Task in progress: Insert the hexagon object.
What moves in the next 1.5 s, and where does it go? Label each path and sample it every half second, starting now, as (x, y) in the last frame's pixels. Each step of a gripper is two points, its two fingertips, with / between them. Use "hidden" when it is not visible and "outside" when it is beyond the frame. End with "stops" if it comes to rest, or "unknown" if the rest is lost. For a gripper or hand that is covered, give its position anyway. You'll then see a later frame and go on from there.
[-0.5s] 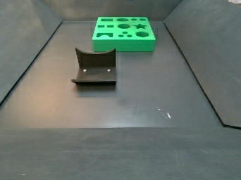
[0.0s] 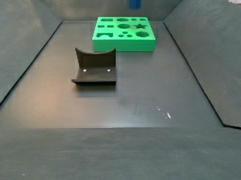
blue hexagonal peg: (135, 2) (146, 10) (145, 15) (143, 20)
robot gripper: outside outside (139, 1)/(155, 2) (136, 7)/(153, 9)

